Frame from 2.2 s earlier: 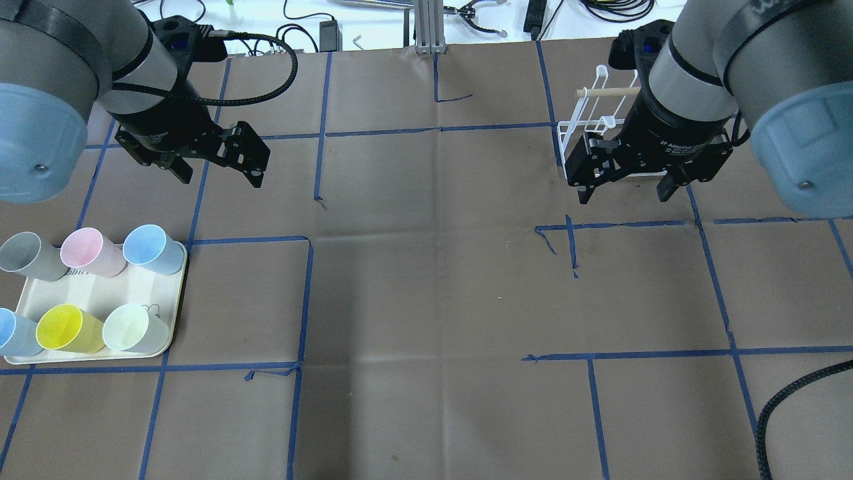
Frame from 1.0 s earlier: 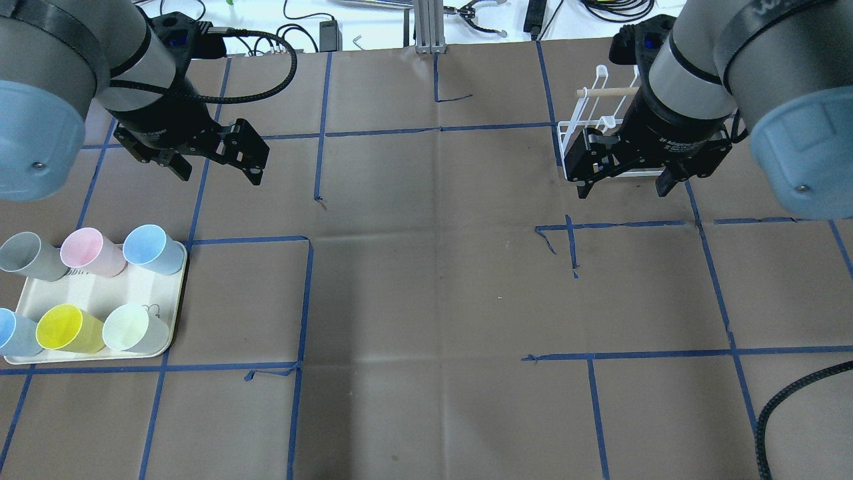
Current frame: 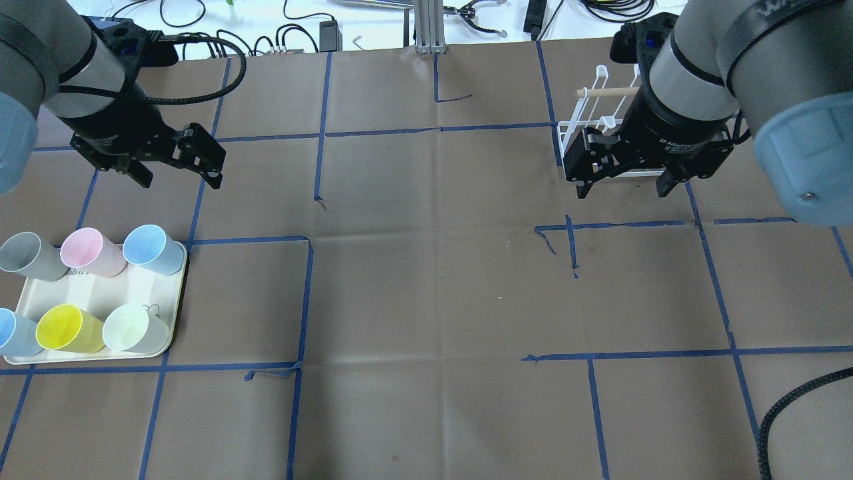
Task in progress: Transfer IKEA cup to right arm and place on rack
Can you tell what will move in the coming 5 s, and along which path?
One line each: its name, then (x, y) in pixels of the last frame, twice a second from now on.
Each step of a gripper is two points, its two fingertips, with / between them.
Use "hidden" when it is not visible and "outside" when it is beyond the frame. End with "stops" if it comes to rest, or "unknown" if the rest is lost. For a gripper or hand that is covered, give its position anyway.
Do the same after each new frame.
light blue cup: (155, 249) (155, 249) (155, 249) (155, 249) (155, 249) (155, 250) (155, 253) (153, 255) (147, 249) (127, 219) (98, 168)
robot's left gripper: (152, 182)/(216, 183) (98, 183)/(158, 183) (105, 183)/(160, 182) (123, 200)/(171, 199) (142, 228)/(189, 227) (147, 248)/(193, 247) (142, 259)/(188, 256) (149, 255)/(182, 253) (164, 248)/(165, 248) (141, 215)/(143, 215) (108, 159)/(109, 159)
robot's right gripper: (581, 192)/(654, 192) (583, 194)/(656, 194) (582, 195)/(655, 194) (572, 178)/(643, 180) (542, 160)/(606, 174) (531, 143)/(587, 168) (495, 125)/(540, 164) (490, 91)/(522, 143) (476, 86)/(501, 144) (473, 89)/(496, 145) (487, 91)/(494, 153)

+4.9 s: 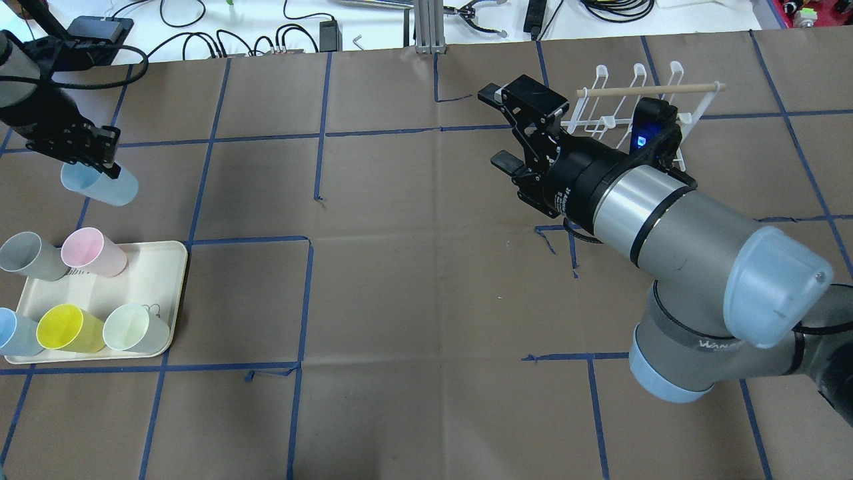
light blue cup: (100, 181) (123, 123) (197, 63) (283, 36) (353, 59) (394, 92) (411, 98) (416, 100) (419, 101) stops
robot's left gripper: (114, 175)/(116, 175) (130, 118)/(131, 118) (200, 54)/(202, 53) (288, 33)/(289, 33) (358, 82)/(359, 82) (402, 117)/(403, 118) (414, 121)/(415, 122) (416, 122)/(417, 123) stops
robot's right gripper: (484, 92)/(495, 153) (491, 86)/(495, 151) (492, 86)/(495, 151) (491, 89)/(495, 153) (495, 91)/(498, 154) (505, 96)/(503, 160) (491, 103)/(492, 166) (472, 92)/(476, 155) (458, 79)/(462, 142) (452, 68)/(456, 131) (436, 65)/(442, 127)

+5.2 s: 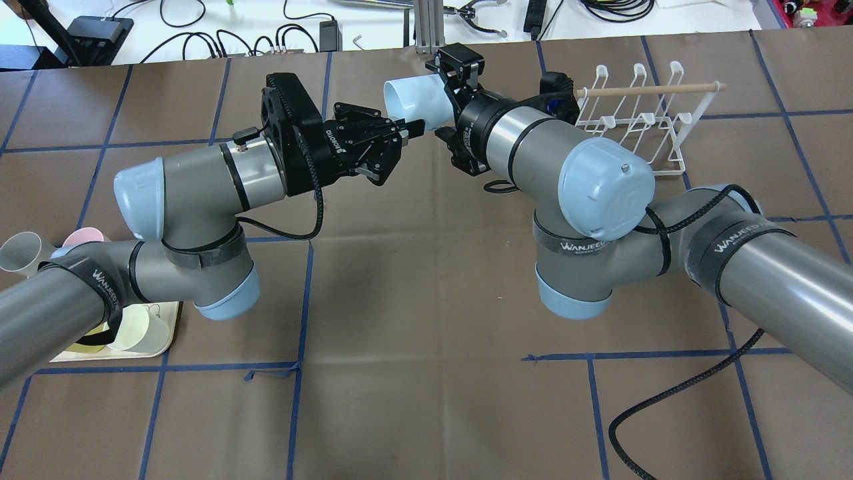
light blue cup: (422, 101) (422, 101) (422, 103) (420, 104) (420, 99) (452, 81) (509, 53) (567, 25) (606, 15) (604, 22) (608, 33)
robot's left gripper: (422, 124)/(423, 125) (422, 123)/(423, 124) (422, 122)/(423, 123) (412, 111)/(426, 128) (390, 99)/(423, 139) (323, 79)/(359, 112) (271, 50)/(309, 68) (247, 28)/(293, 35) (227, 82)/(281, 85) (181, 155)/(245, 154) (164, 178)/(231, 177)
robot's right gripper: (433, 66)/(440, 128) (428, 71)/(435, 128) (426, 76)/(433, 122) (424, 77)/(431, 121) (424, 75)/(430, 119) (437, 47)/(447, 90) (507, 7)/(529, 40) outside/(593, 2) outside (588, 1)/outside (591, 22)/(628, 19)

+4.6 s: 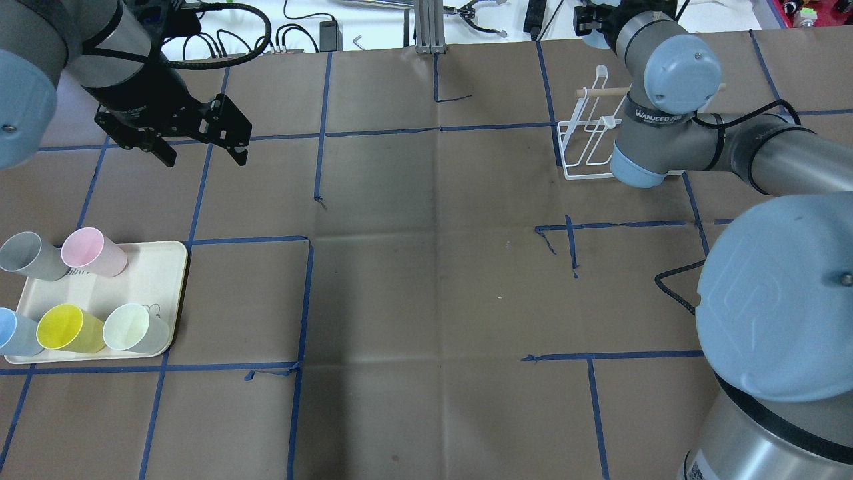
light blue cup: (604, 23) (607, 36) (603, 64) (598, 91) (596, 88) (596, 88) hidden (596, 88) stops
pale whitish-green cup: (136, 329) (136, 329) (136, 329) (136, 329) (136, 329) (136, 329) (136, 329) (136, 329) (135, 332) (120, 316) (99, 293)
robot's left gripper: (177, 161)/(242, 159) (161, 182)/(228, 181) (111, 242)/(176, 239) (66, 313)/(128, 309) (65, 327)/(124, 327) (92, 329)/(145, 328) (113, 334)/(164, 333) (122, 334)/(170, 333) (130, 333)/(173, 333) (148, 330)/(155, 330) (123, 299)/(125, 299)
robot's right gripper: (588, 5)/(626, 1) (591, 25)/(628, 21) (587, 42)/(623, 39) (581, 41)/(631, 37) (587, 10)/(642, 5) outside outside/(555, 37) (476, 40)/(490, 99) (487, 58)/(485, 119) stops

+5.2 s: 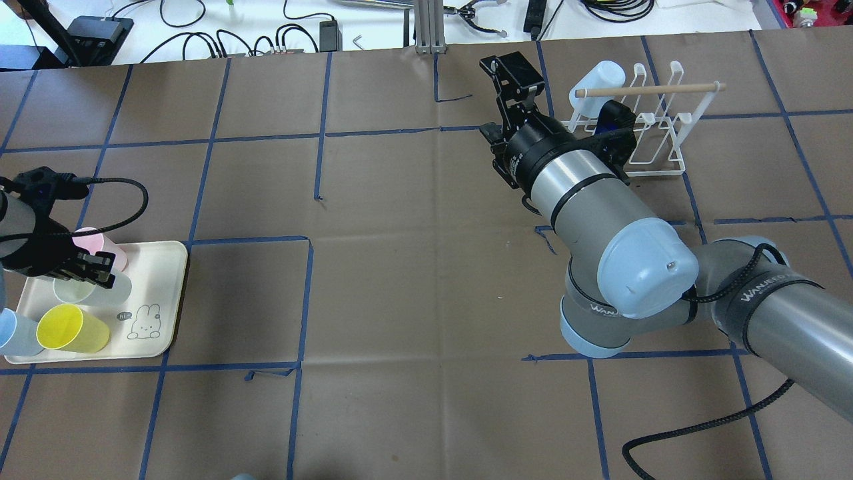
pale whitish-green cup: (92, 285) (56, 212) (84, 137) (180, 63) (273, 26) (342, 47) (370, 95) (397, 120) (407, 129) stops
robot's left gripper: (108, 281)/(110, 281) (67, 209)/(68, 209) (94, 130)/(95, 130) (185, 59)/(187, 59) (281, 31)/(282, 32) (343, 62)/(344, 63) (372, 119)/(373, 120) (404, 146)/(405, 147) stops
robot's right gripper: (487, 63)/(486, 123) (488, 62)/(486, 123) (488, 63)/(486, 124) (488, 63)/(486, 123) (490, 73)/(489, 134) (495, 99)/(495, 160) (491, 99)/(489, 161) (462, 106)/(460, 169) (448, 104)/(447, 166) (434, 98)/(433, 162) (419, 104)/(420, 166)

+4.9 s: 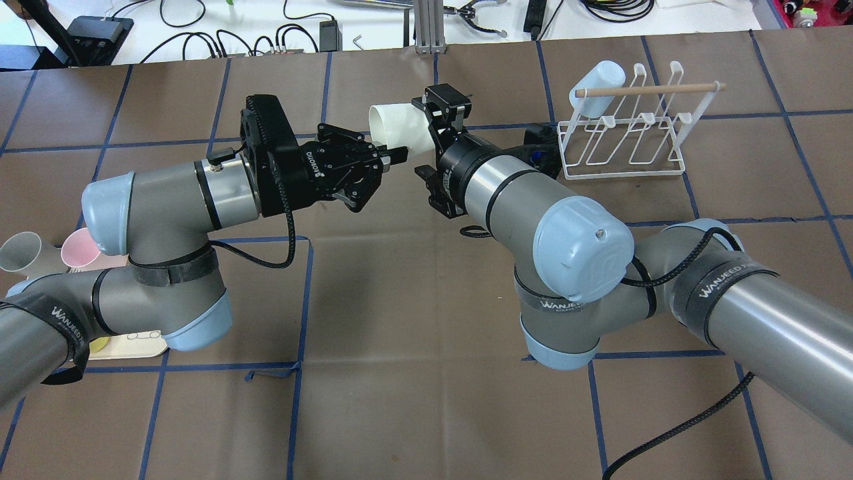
pale whitish-green cup: (407, 129) (407, 129) (407, 129) (405, 128) (405, 128) (407, 126) (414, 119) (460, 97) (498, 77) (543, 56) (625, 25)
robot's left gripper: (406, 150)/(407, 152) (406, 150)/(407, 151) (406, 150)/(406, 151) (405, 149)/(406, 150) (404, 145)/(405, 147) (385, 129)/(409, 162) (350, 114)/(379, 152) (281, 91)/(309, 122) (238, 83)/(277, 103) (228, 84)/(273, 98) (223, 98)/(275, 109)
robot's right gripper: (420, 103)/(421, 165) (416, 98)/(418, 161) (415, 96)/(417, 158) (414, 98)/(415, 153) (412, 101)/(413, 147) (412, 101)/(413, 147) (418, 93)/(420, 139) (464, 67)/(478, 107) (505, 46)/(523, 82) (531, 30)/(561, 53) outside/(653, 2)

